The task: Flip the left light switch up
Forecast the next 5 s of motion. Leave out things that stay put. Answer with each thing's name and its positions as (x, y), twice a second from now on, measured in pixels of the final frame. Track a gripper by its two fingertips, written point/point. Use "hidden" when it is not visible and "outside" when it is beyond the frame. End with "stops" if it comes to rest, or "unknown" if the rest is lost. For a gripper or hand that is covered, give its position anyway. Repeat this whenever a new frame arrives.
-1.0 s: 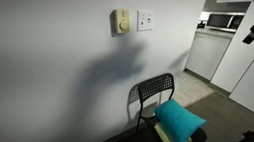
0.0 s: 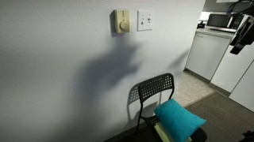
gripper: (233, 45)/(234, 53) (211, 48)/(216, 57) (209, 46)/(215, 56) (186, 40)/(194, 51) (161, 35)/(168, 46) (155, 32)/(162, 44) (144, 35)/(152, 46) (142, 27)/(150, 38) (142, 26)/(149, 38) (142, 22)/(149, 34) (140, 12)/(147, 25)

